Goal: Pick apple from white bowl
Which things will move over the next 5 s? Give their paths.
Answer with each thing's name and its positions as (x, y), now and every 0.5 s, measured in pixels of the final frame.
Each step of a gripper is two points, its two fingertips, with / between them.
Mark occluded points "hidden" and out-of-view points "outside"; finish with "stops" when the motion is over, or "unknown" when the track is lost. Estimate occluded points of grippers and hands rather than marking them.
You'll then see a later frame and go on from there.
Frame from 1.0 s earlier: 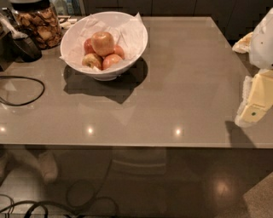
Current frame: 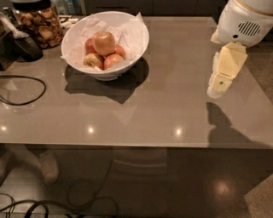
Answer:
robot gripper: (213, 96)/(217, 72) (208, 92)/(212, 69) (192, 78)/(200, 56) (178, 59)/(187, 40) (170, 57)/(180, 38) (153, 51)/(162, 33) (143, 47)/(152, 30) (134, 45)/(143, 28) (122, 45)/(131, 28) (118, 45)/(127, 29) (109, 48)/(119, 32)

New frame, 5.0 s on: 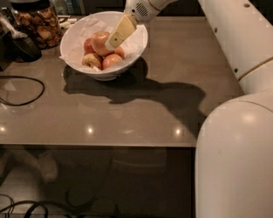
robot gripper: (109, 48)/(119, 32) (107, 48)/(116, 32) (107, 47)/(116, 32) (108, 49)/(117, 33) (109, 52)/(117, 37) (106, 55)/(115, 39) (102, 56)/(110, 40) (97, 57)/(105, 41) (97, 57)/(104, 41) (99, 54)/(101, 41) (99, 54)/(101, 41)

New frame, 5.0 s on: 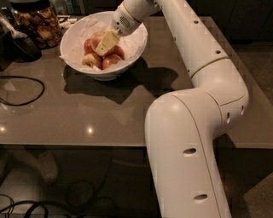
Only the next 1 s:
red-yellow apple: (102, 43) (100, 39) (95, 31)
robot gripper: (99, 54)/(101, 41) (96, 50)/(98, 37) (91, 42)/(93, 29)

